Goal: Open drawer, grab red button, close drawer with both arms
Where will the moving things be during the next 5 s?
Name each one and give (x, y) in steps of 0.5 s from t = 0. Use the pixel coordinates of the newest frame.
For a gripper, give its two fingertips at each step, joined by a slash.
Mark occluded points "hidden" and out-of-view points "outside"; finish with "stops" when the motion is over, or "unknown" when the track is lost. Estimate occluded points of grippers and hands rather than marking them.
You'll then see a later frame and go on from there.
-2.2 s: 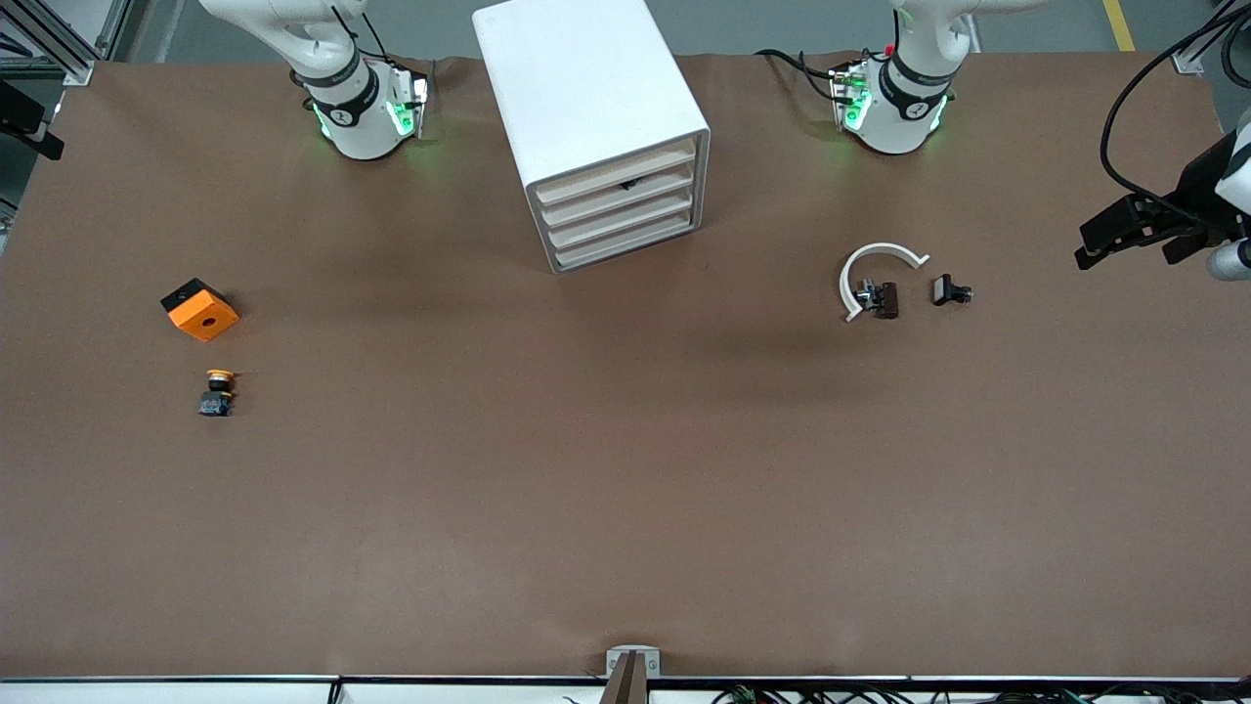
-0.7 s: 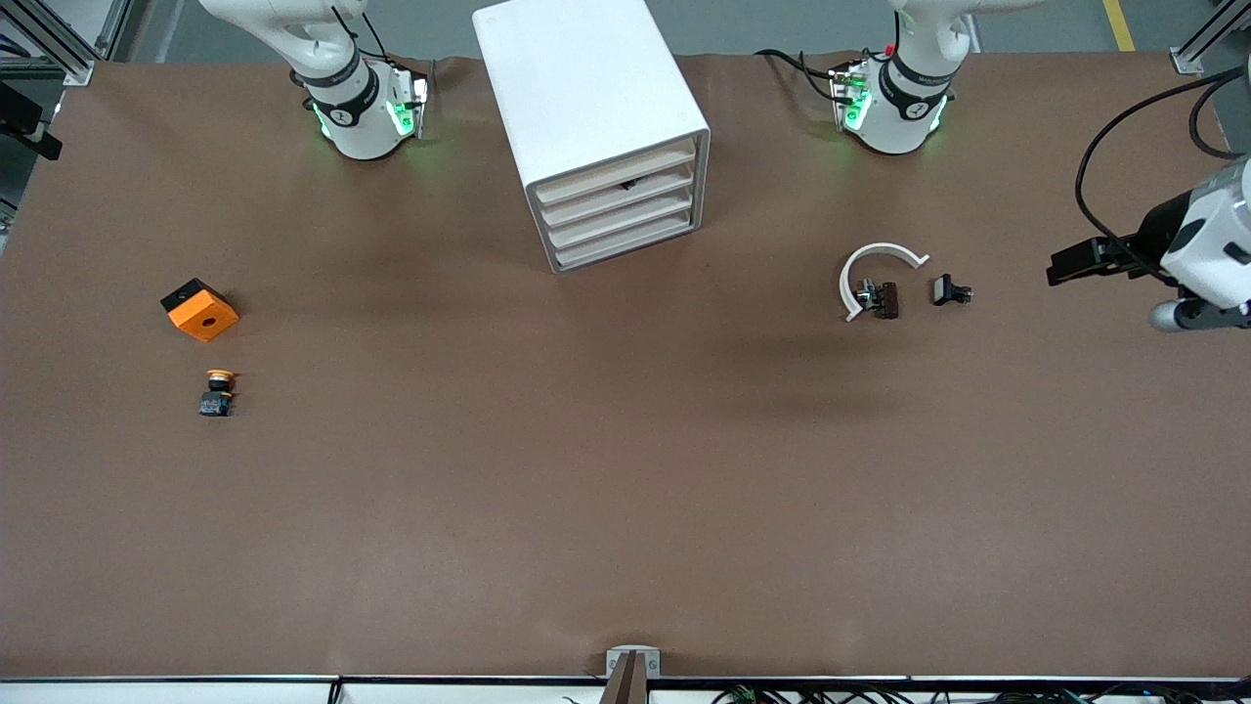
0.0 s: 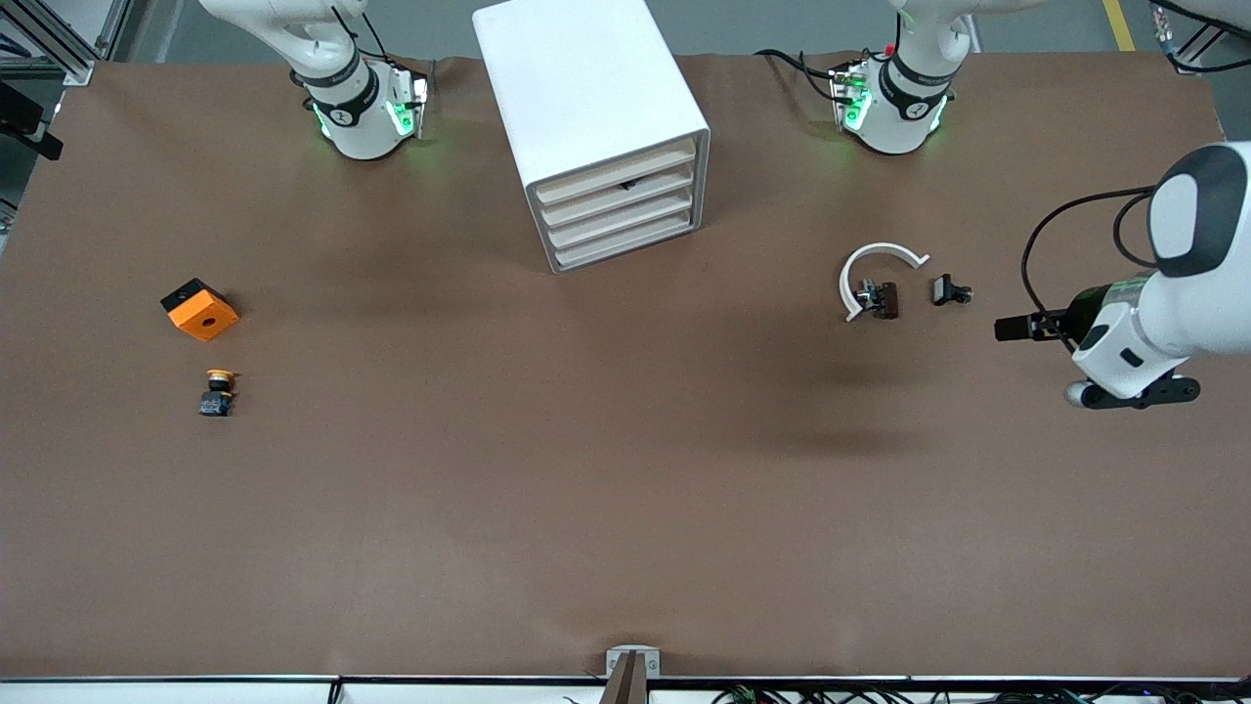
robot's left gripper: (999, 332)/(1064, 326) (952, 359)/(1013, 354) (903, 370)/(962, 355) (865, 372)/(917, 344) (840, 372)/(882, 332) (812, 374)/(841, 323) (791, 353)/(808, 301) (770, 312)/(783, 265) (738, 287)/(746, 248) (711, 261)/(717, 230) (693, 238)/(697, 215)
robot's right gripper: outside/(57, 153) outside/(54, 154) outside/(46, 154) outside/(48, 157) outside/(53, 162) (3, 202)/(83, 205) (19, 271)/(95, 270) (38, 266)/(107, 279) (145, 261)/(205, 296) (211, 253)/(264, 299) (270, 262)/(317, 311)

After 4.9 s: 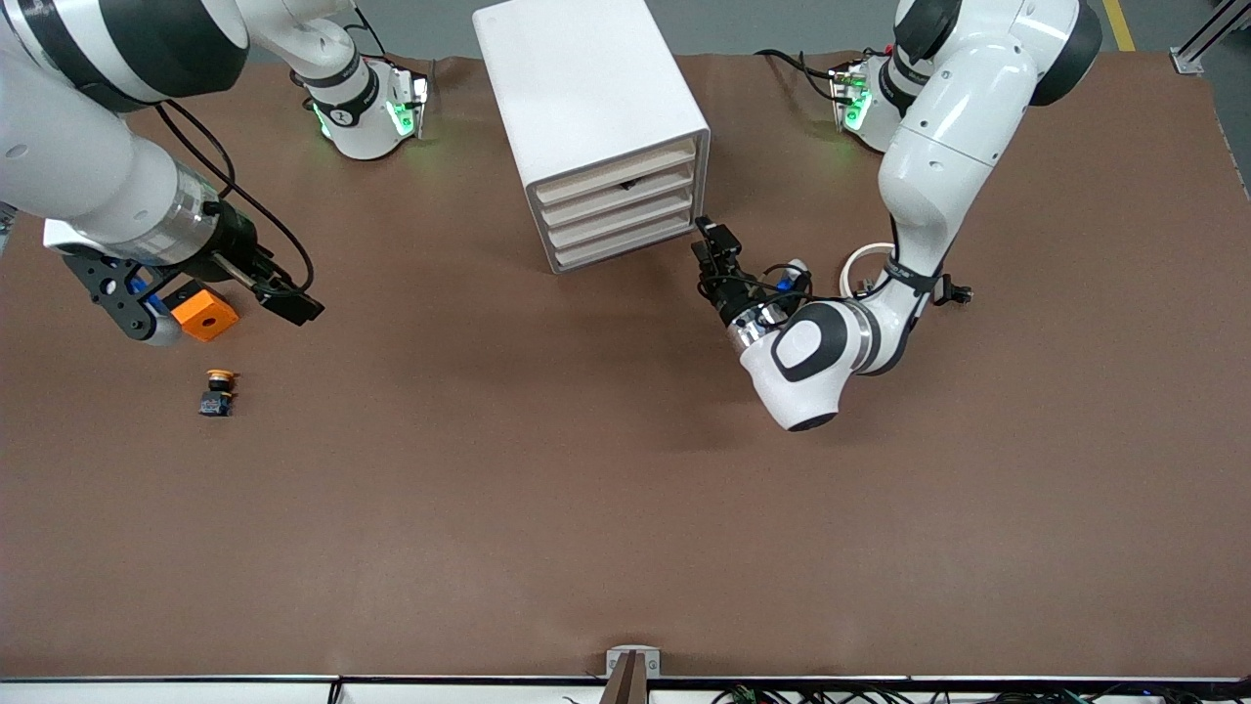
white drawer: (596, 121) (596, 121) (596, 121) (596, 121) (597, 123) (605, 148) (620, 198) (626, 210) stops
robot's left gripper: (696, 241)/(699, 217) (678, 218)/(681, 196) (676, 196)/(678, 179) (675, 179)/(676, 167) (674, 172)/(674, 168) (681, 186)/(681, 183) (693, 216)/(693, 212) (700, 230)/(701, 225) (701, 246)/(706, 221) (717, 280)/(730, 241) (735, 293)/(766, 245)
robot's right gripper: (268, 261)/(315, 310) (291, 259)/(341, 306) (307, 259)/(358, 304) (317, 260)/(367, 306) (331, 257)/(382, 303) (348, 253)/(400, 297) (458, 256)/(507, 296) (563, 232)/(613, 266) (615, 221)/(661, 254) (629, 216)/(674, 248) (625, 221)/(672, 251)

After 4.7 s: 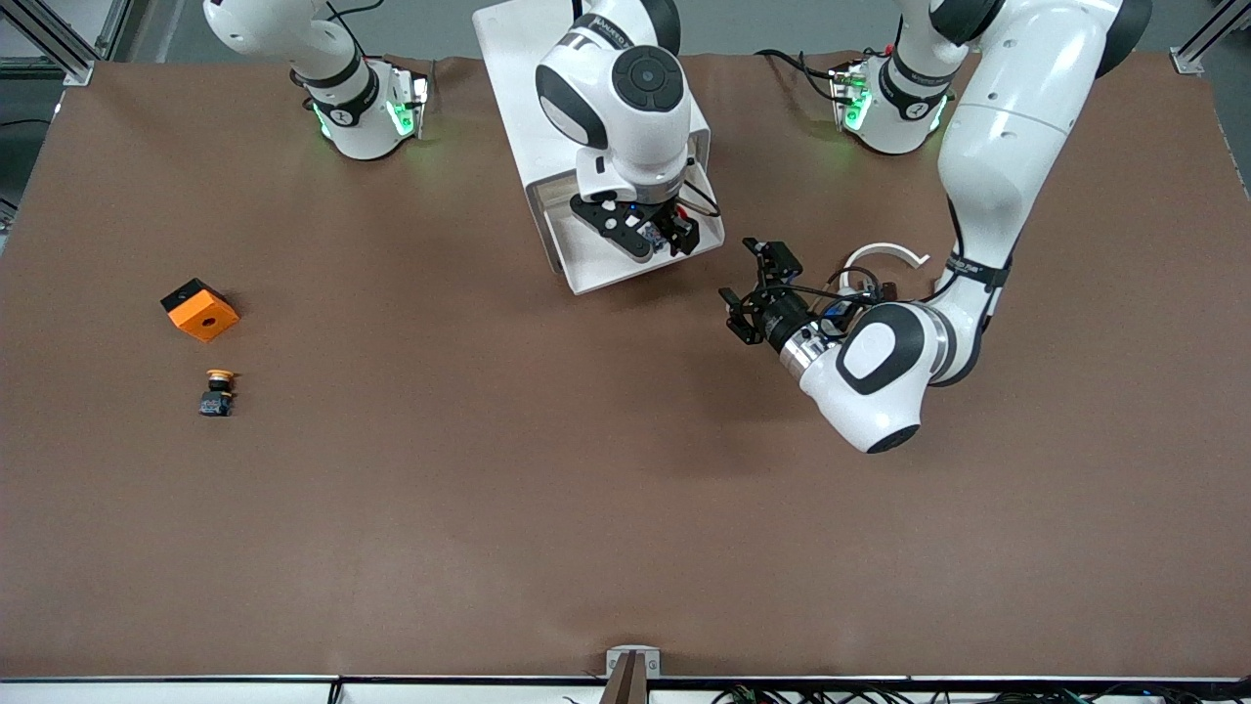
red push button: (667, 227) (667, 227) (667, 227) (667, 227) (667, 227) (667, 227) (667, 227) (670, 244) (585, 290) (482, 337) (395, 365)
robot's left gripper: (724, 286)/(746, 240) (741, 305)/(779, 261) (763, 369)/(809, 334) (785, 427)/(837, 397) (809, 464)/(860, 433) (808, 463)/(859, 432) (810, 465)/(861, 434) (810, 464)/(861, 434) (789, 456)/(841, 428) (734, 425)/(790, 404) (688, 378)/(744, 364)
robot's right gripper: (628, 218)/(673, 250) (625, 220)/(672, 251) (629, 217)/(675, 247) (629, 222)/(674, 251) (633, 221)/(676, 249) (643, 229)/(668, 246) (646, 232)/(666, 245) (653, 246)/(673, 261) (588, 292)/(609, 308) (459, 355)/(483, 370) (370, 403)/(394, 412)

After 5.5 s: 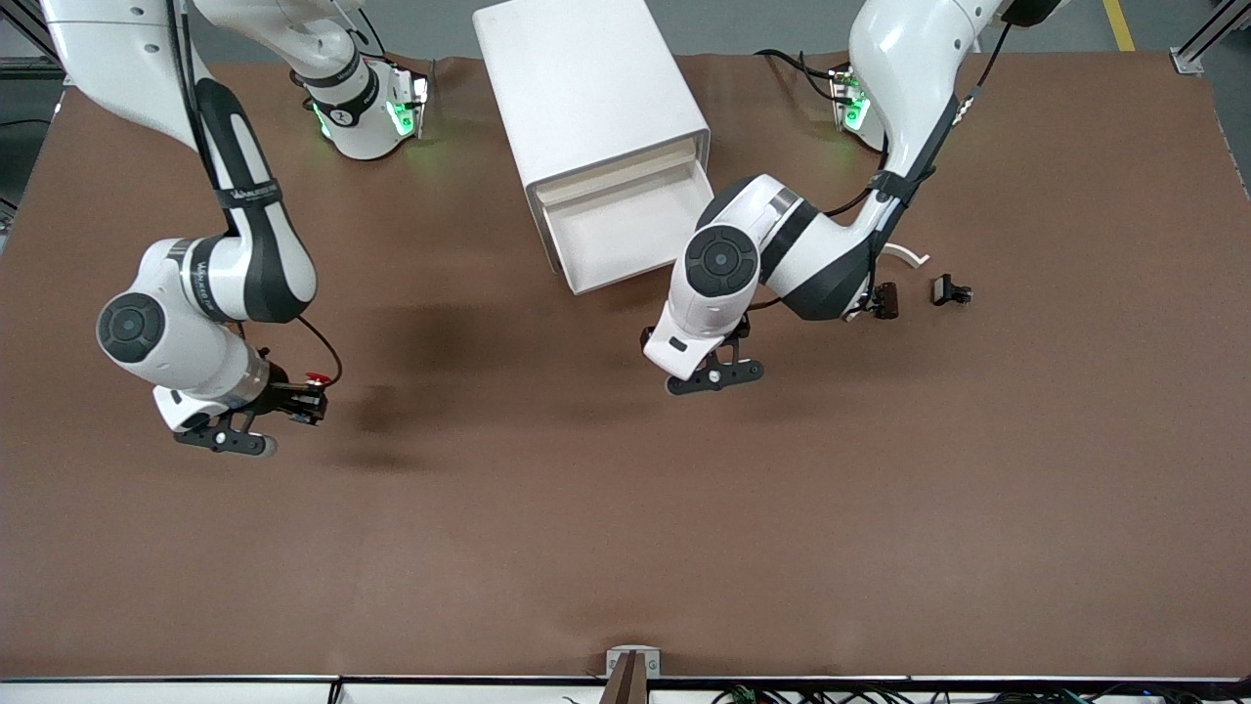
red push button: (305, 393) (278, 392) stops
white drawer: (628, 213) (628, 213) (628, 213) (624, 205) (620, 195) (614, 178) (607, 154) (601, 136) (597, 124) stops
robot's left gripper: (662, 350)/(718, 340) (641, 330)/(696, 321) (619, 307)/(673, 300) (604, 287)/(658, 281) (595, 271)/(647, 265) (584, 250)/(636, 241) (577, 238)/(627, 226) (572, 232)/(622, 217) (570, 228)/(618, 211) (571, 231)/(618, 213) (602, 282)/(652, 263)
robot's right gripper: (294, 410)/(317, 414) (259, 408)/(282, 409) (251, 408)/(273, 409) (254, 404)/(276, 404) (254, 402)/(276, 402) (231, 400)/(283, 399) (156, 373)/(216, 375) (86, 323)/(155, 326) (34, 301)/(110, 304) (10, 275)/(91, 277) outside/(61, 229)

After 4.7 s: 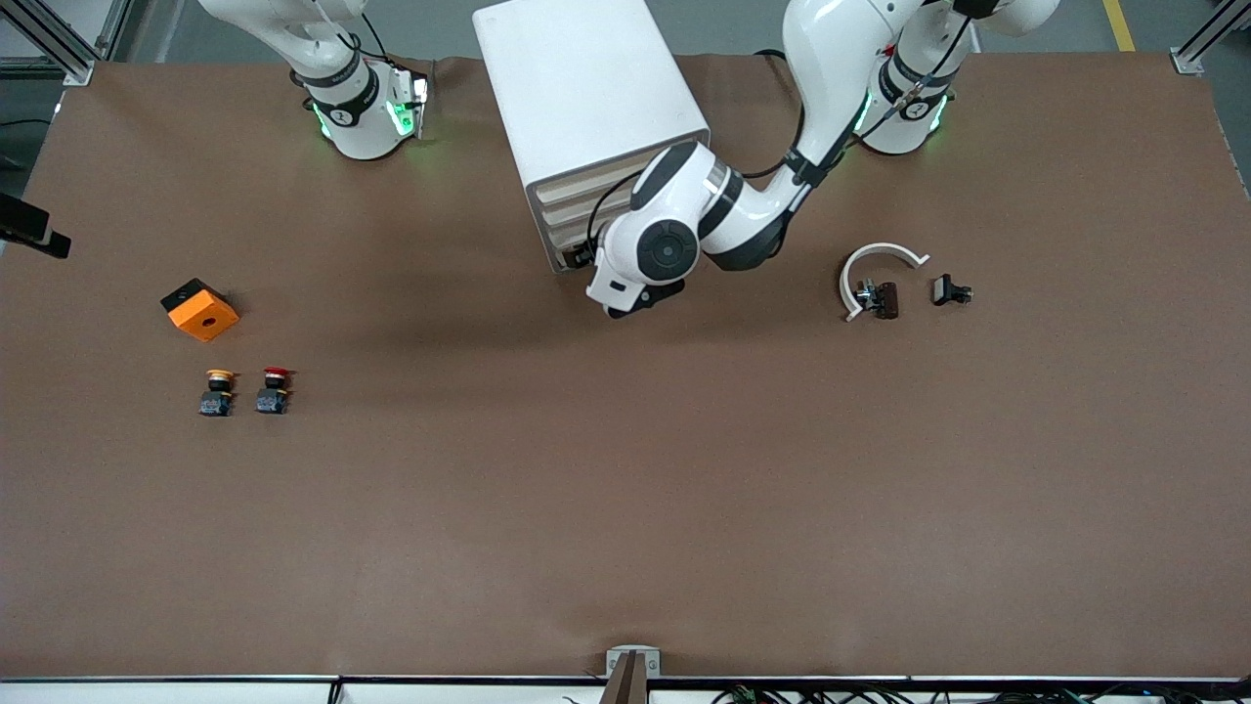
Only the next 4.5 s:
robot's left gripper: (579, 251)/(626, 231) (626, 300)/(680, 283) (730, 329)/(792, 311) (808, 317)/(876, 300) (914, 249)/(992, 239) (1012, 230)/(1091, 223) (1059, 275)/(1137, 271) (1094, 285)/(1176, 279) (1090, 270)/(1171, 264) (1088, 272)/(1169, 266)
robot's right gripper: outside/(65, 249) outside/(63, 202) (9, 182)/(85, 183) (8, 182)/(91, 182) outside/(82, 184) outside/(78, 177) outside/(79, 172) outside/(81, 171) outside/(81, 172) outside/(74, 177)

